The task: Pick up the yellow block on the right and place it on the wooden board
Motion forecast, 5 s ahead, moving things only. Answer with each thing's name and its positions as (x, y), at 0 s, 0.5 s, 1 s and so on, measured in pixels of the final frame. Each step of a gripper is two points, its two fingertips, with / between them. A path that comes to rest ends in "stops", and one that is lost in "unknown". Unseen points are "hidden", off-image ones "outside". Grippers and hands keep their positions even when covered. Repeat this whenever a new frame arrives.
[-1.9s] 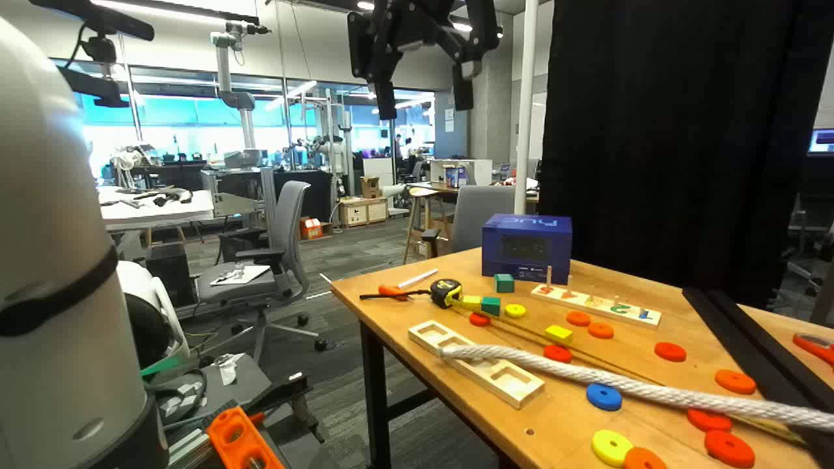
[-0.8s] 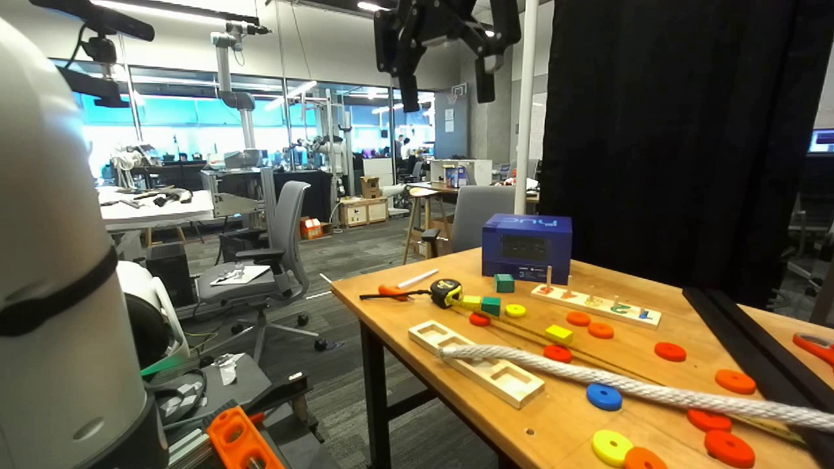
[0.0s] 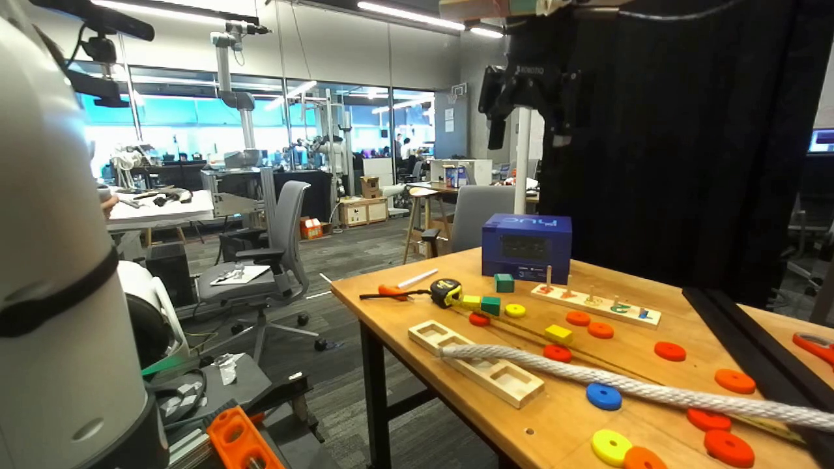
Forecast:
gripper: (550, 165)/(498, 151) (571, 224)/(525, 201) (584, 269)/(540, 243) (586, 315)/(541, 287) (596, 346)/(548, 318) (600, 347)/(551, 321) (594, 342)/(546, 317) (587, 346)/(541, 320) (583, 352)/(546, 331) (579, 346)/(560, 335) (578, 340)/(559, 330)

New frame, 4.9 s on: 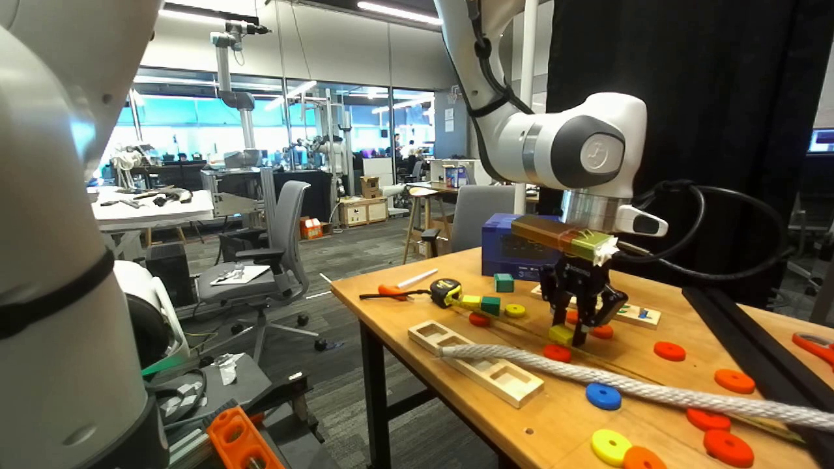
yellow square block: (562, 335) (554, 309) (508, 292) (459, 276) (444, 286) (431, 298) (418, 310) (422, 322) (426, 325) (430, 327) (444, 333)
wooden board with square slots: (473, 362) (473, 362) (473, 362) (473, 362) (473, 362) (473, 362) (473, 362) (473, 362) (475, 363) (481, 366) (490, 372)
gripper: (578, 344)/(559, 334) (572, 319)/(553, 309) (532, 285)/(514, 277) (475, 284)/(461, 275) (443, 296)/(431, 286) (430, 310)/(418, 299) (430, 321)/(419, 309) (434, 334)/(422, 321) (438, 336)/(426, 324) (442, 338)/(430, 324) (457, 343)/(428, 311)

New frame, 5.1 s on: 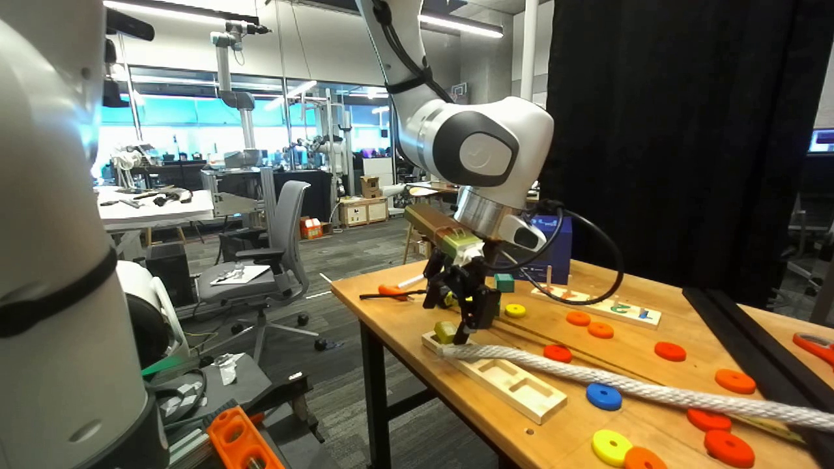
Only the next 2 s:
gripper: (458, 343)/(429, 310) (459, 343)/(430, 310) (460, 337)/(430, 305) (464, 275)/(432, 250) (454, 191)/(413, 185)

